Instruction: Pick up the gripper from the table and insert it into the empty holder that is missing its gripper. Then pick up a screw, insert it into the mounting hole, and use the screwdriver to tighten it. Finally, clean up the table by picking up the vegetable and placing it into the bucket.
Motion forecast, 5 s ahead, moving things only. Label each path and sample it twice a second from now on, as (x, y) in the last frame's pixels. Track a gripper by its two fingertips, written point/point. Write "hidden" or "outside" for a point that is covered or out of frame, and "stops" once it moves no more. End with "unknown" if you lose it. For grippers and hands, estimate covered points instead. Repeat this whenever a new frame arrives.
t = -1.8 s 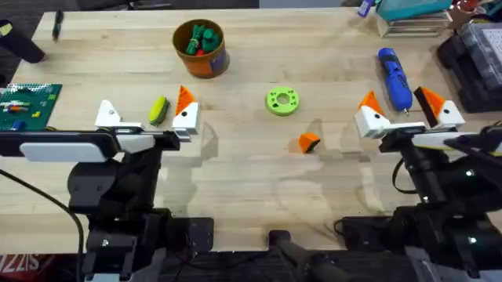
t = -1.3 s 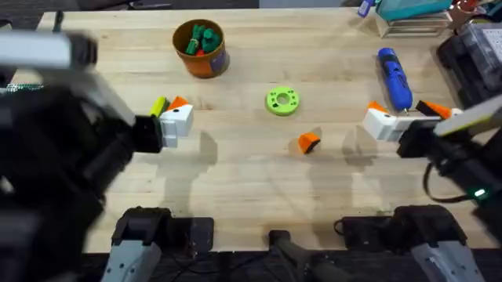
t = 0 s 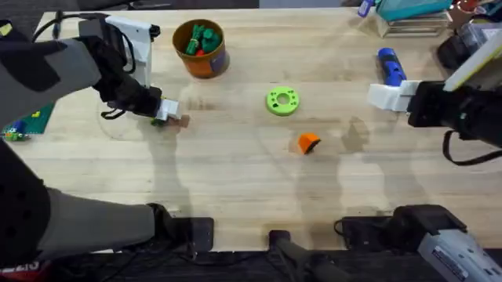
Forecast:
yellow and green toy corn: (161, 112) (161, 112) (152, 110) (149, 109) (149, 109) hidden (149, 109) stops
left gripper: (141, 112)/(173, 120) (141, 112)/(173, 120) (134, 109)/(180, 116) (149, 97)/(199, 100) (175, 71)/(220, 78) (186, 58)/(232, 92) (183, 92)/(240, 128) (188, 102)/(246, 137) (191, 104)/(249, 141) (194, 105)/(251, 144) (195, 104)/(252, 147)
right gripper: (371, 103)/(416, 105) (371, 103)/(416, 105) (371, 103)/(416, 105) (368, 118)/(413, 120) (364, 143)/(409, 144) (363, 153)/(408, 154) (363, 153)/(408, 154) (363, 153)/(408, 154) (368, 153)/(411, 155) (373, 154)/(416, 155) (346, 141)/(386, 146)

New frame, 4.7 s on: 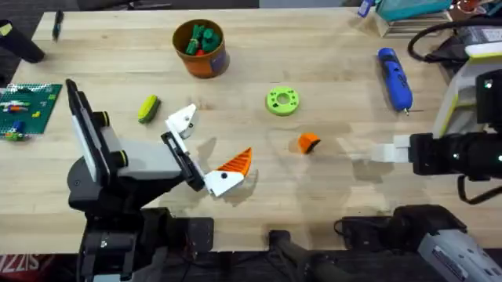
orange gripper finger piece: (309, 143) (309, 143) (309, 143) (309, 143) (309, 143) (309, 143) (309, 143) (305, 131) (303, 113) (255, 107) (229, 120)
right gripper: (371, 154)/(414, 155) (332, 137)/(371, 142) (304, 139)/(342, 137) (292, 152)/(324, 133) (294, 154)/(324, 134) (292, 157)/(322, 136) (292, 156)/(318, 136) (300, 134)/(313, 127) (298, 112)/(307, 115) (252, 104)/(261, 110) (233, 116)/(240, 123)

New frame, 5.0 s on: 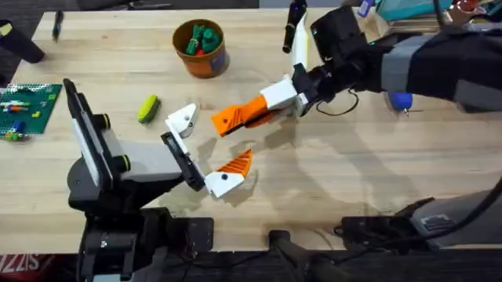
orange gripper finger piece: (229, 120) (217, 123) (211, 121) (210, 121) (209, 121) (204, 120) (199, 119) stops
right gripper: (233, 116)/(240, 123) (223, 118)/(230, 126) (217, 116)/(224, 124) (215, 116)/(222, 125) (213, 117)/(221, 125) (208, 115)/(215, 124) (203, 113)/(210, 123) (199, 113)/(206, 123) stops

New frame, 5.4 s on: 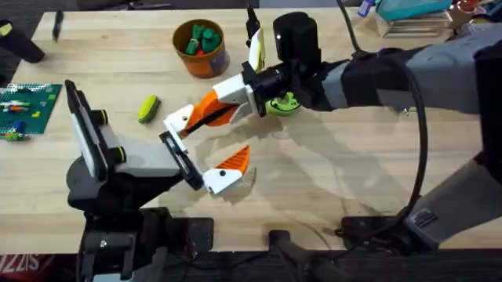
orange gripper finger piece: (196, 119) (197, 120) (203, 123) (207, 125) stops
left gripper: (192, 104)/(249, 145) (194, 104)/(250, 146) (218, 113)/(253, 154) (233, 118)/(255, 159) stops
right gripper: (197, 112)/(204, 123) (196, 109)/(206, 125) (221, 85)/(230, 107) (240, 81)/(254, 102) (247, 99)/(272, 106) (251, 110)/(281, 102) (261, 123)/(290, 109) (262, 120)/(289, 105) (264, 117)/(287, 102) (265, 114)/(285, 99) (268, 112)/(282, 101)

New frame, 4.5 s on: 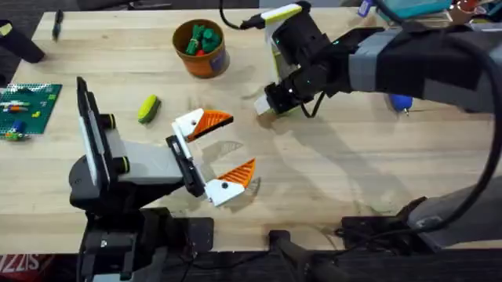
small black screw: hidden hidden hidden hidden hidden hidden (273, 93) (269, 71) (249, 72) (225, 79) (202, 87)
right gripper: (265, 114)/(285, 99) (268, 112)/(282, 101) (271, 110)/(280, 103) (273, 108)/(278, 103) (273, 107)/(278, 103) (273, 106)/(278, 102) (272, 95)/(276, 91) (267, 69)/(272, 66) (247, 70)/(252, 67) (223, 79)/(228, 75) (199, 87)/(205, 83)

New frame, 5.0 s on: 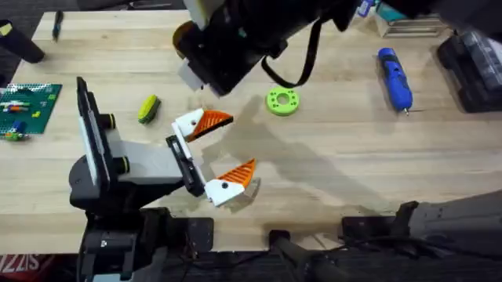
right gripper: (199, 87)/(205, 83) (195, 101)/(200, 97) (191, 114)/(196, 110) (189, 121)/(194, 117) (189, 122)/(194, 118) (190, 123)/(195, 119) (190, 124)/(195, 120) (191, 125)/(195, 121) (189, 124)/(194, 120) (191, 125)/(196, 121) (182, 134)/(207, 115)

